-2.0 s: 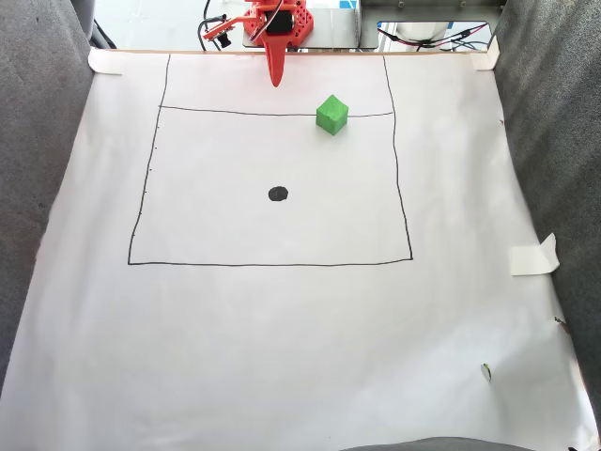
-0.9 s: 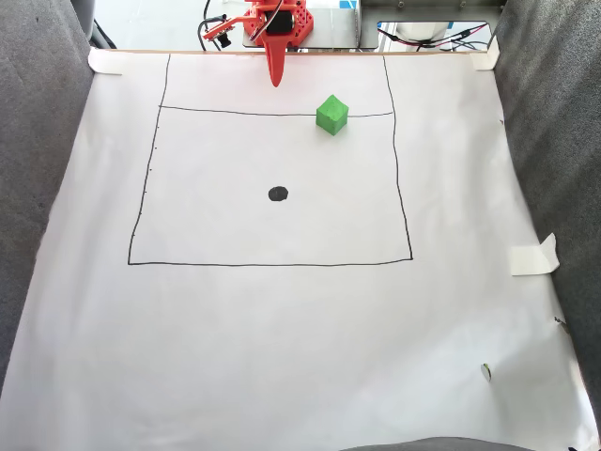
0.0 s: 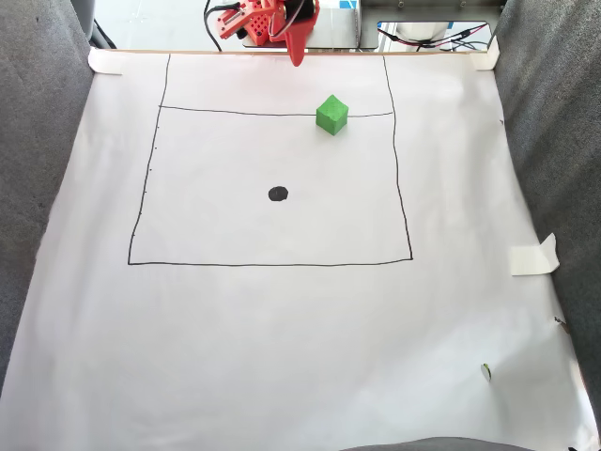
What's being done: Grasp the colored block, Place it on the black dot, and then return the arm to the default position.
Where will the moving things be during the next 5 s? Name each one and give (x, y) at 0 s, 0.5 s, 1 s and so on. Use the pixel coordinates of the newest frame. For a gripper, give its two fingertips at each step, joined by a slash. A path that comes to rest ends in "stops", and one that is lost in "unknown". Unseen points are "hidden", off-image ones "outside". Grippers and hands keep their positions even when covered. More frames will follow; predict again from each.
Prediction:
gripper: (298, 68)/(298, 68) (312, 76)/(312, 76) (322, 77)/(322, 77) (319, 95)/(319, 96) (327, 96)/(328, 97) (325, 93)/(341, 114) (323, 94)/(348, 126) (322, 91)/(353, 133) (323, 90)/(356, 138) (323, 85)/(355, 134) (315, 83)/(342, 133)

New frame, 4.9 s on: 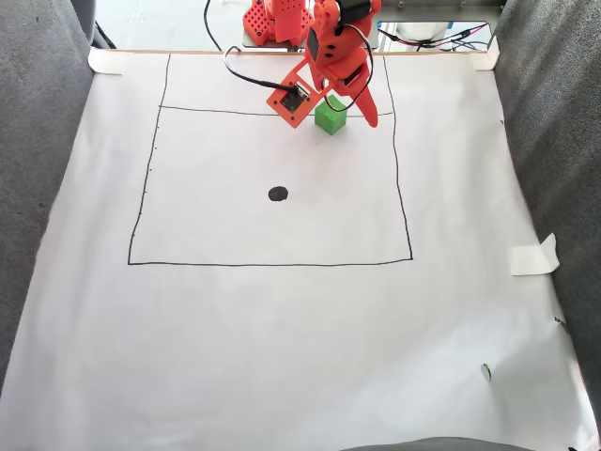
green cube: (331, 115) (331, 115) (331, 115) (331, 115) (330, 115) (323, 116) (304, 126) (283, 141) (275, 155) (266, 174) (275, 176)
gripper: (318, 81)/(346, 131) (313, 90)/(340, 139) (314, 92)/(342, 140) (313, 95)/(338, 137) (314, 103)/(332, 133) (314, 104)/(319, 114) (303, 127)/(302, 137) (284, 146)/(279, 155) (278, 158)/(272, 167) (269, 177)/(263, 186) (277, 177)/(272, 187)

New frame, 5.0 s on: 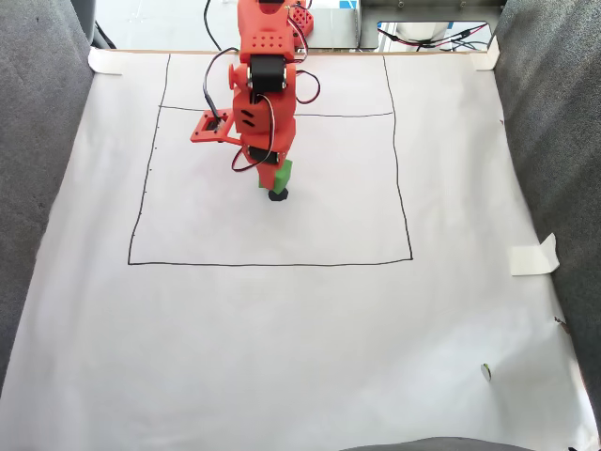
gripper: (277, 177)/(272, 187) (278, 180)/(272, 190) (277, 191)/(272, 200) (279, 183)/(274, 193) (280, 184)/(275, 194) (278, 184)/(273, 194) (279, 182)/(273, 196) (279, 179)/(268, 204) (290, 148)/(279, 175) (304, 68)/(302, 81) (288, 70)/(288, 70)

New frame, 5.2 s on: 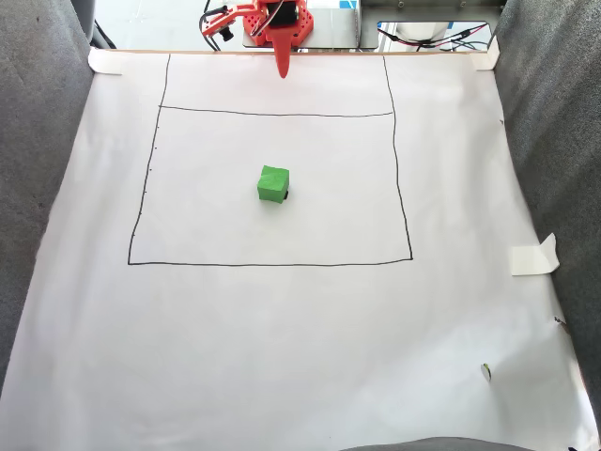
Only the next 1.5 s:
gripper: (283, 82)/(283, 82) (276, 94)/(276, 94) (274, 95)/(274, 95) (271, 100)/(271, 100)

